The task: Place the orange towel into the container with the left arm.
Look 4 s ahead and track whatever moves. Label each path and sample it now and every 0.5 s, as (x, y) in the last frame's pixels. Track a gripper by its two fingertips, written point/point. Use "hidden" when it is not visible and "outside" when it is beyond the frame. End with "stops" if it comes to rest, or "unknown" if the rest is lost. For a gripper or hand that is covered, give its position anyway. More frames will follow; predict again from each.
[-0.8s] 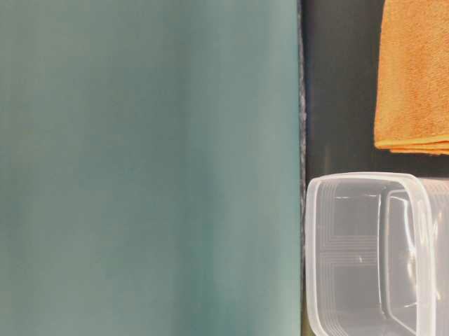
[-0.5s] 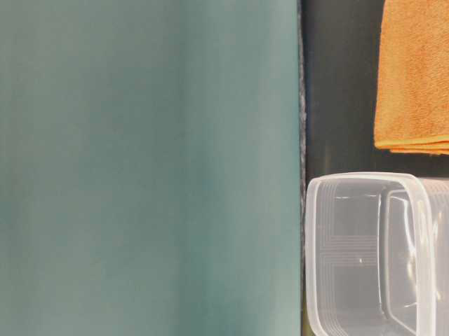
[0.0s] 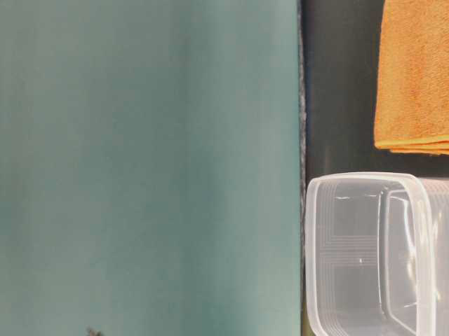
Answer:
orange towel: (415, 76) (415, 76) (415, 76) (416, 75) (421, 75) (392, 67) (295, 125) (228, 241) (242, 262)
black robot gripper: outside outside outside (419, 55)/(415, 53) (438, 56)/(436, 57) (395, 44)/(394, 45) (268, 116)/(265, 116) (208, 269)/(205, 272) (223, 298)/(220, 301)

